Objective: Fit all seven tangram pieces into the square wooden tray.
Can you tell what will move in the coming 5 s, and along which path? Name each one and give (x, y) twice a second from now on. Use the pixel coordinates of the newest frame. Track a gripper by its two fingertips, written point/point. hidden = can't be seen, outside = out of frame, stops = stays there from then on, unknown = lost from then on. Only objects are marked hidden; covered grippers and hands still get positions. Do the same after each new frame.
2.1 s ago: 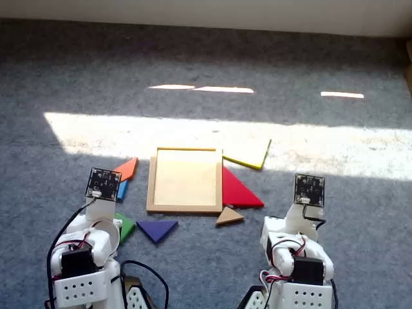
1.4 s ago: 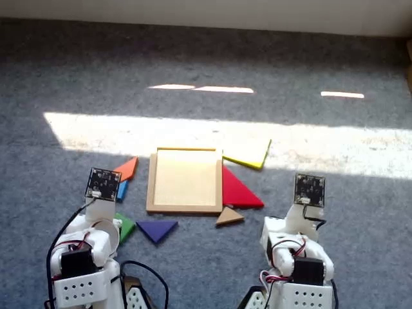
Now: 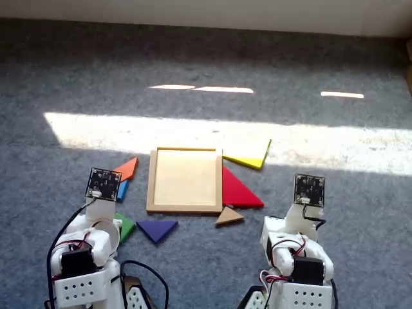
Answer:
right gripper: (290, 221)/(296, 223) (287, 200)/(294, 202) (285, 178)/(292, 180) (279, 158)/(287, 162) (256, 145)/(271, 156) (246, 142)/(268, 159) (244, 142)/(267, 160) (246, 141)/(267, 155) (246, 139)/(268, 152) (244, 140)/(268, 151) (242, 141)/(267, 151)

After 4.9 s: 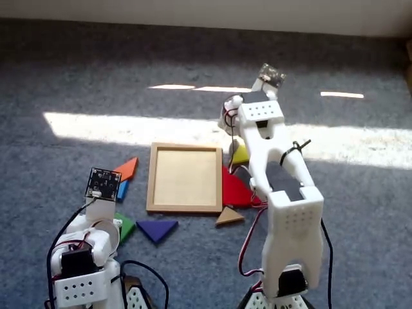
large yellow triangle: (252, 147) (251, 147) (250, 146) (246, 145) (228, 144) (194, 166) (185, 173) (181, 176) (177, 178) (167, 178) (164, 178)
right gripper: (242, 142)/(268, 151) (243, 140)/(266, 150) (243, 139)/(265, 149) (240, 138)/(260, 148) (222, 139)/(242, 145) (185, 162)/(208, 164) (174, 170)/(198, 170) (171, 175)/(196, 173) (168, 180)/(195, 177) (160, 178)/(188, 174) (183, 162)/(212, 158)

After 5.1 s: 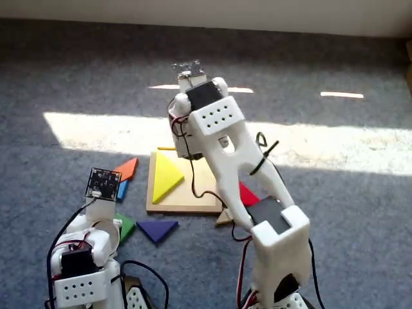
large red triangle: (236, 192) (236, 192) (242, 193) (267, 199) (268, 200) hidden hidden hidden (271, 196) stops
right gripper: (189, 158)/(219, 154) (216, 181)/(245, 176) (234, 193)/(261, 190) (256, 194)/(284, 192) (264, 204)/(290, 195) (263, 215)/(286, 200) (258, 217)/(281, 199) (258, 215)/(281, 197) (260, 210)/(283, 193) (263, 204)/(286, 189) (258, 195)/(285, 186)

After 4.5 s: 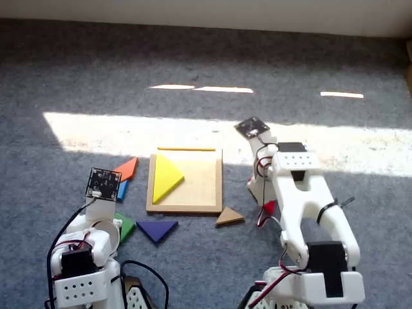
right gripper: (263, 204)/(286, 189) (258, 195)/(285, 186) (252, 187)/(284, 184) (250, 187)/(284, 187) (251, 188)/(284, 187) (252, 186)/(284, 188) (252, 183)/(283, 188) (252, 182)/(283, 189) (253, 184)/(283, 189) stops

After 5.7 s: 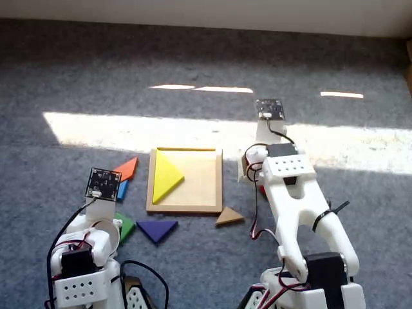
large red triangle: (277, 186) hidden hidden (277, 185) (277, 184) (276, 183) (277, 183) (278, 184) (279, 181) (278, 177) (278, 176)
right gripper: (258, 183)/(288, 184) (252, 186)/(283, 184) (254, 183)/(285, 184) (254, 180)/(288, 184) (254, 180)/(288, 183) (254, 180)/(289, 182) (255, 181)/(289, 184) (257, 182)/(290, 184) (259, 178)/(290, 179) (259, 173)/(293, 171) (258, 169)/(294, 170)

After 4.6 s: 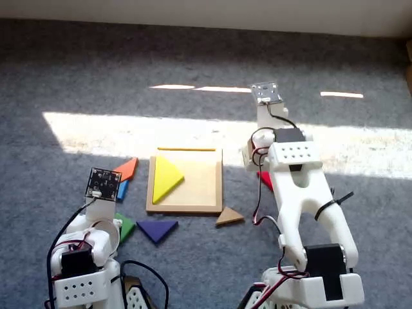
right gripper: (259, 172)/(294, 169) (257, 168)/(295, 170) (252, 168)/(294, 170) (257, 172)/(299, 176) (255, 174)/(298, 178) (254, 179)/(295, 181) (255, 177)/(293, 180) (256, 176)/(291, 179) (254, 172)/(287, 172) (252, 171)/(286, 169) (253, 176)/(292, 175)

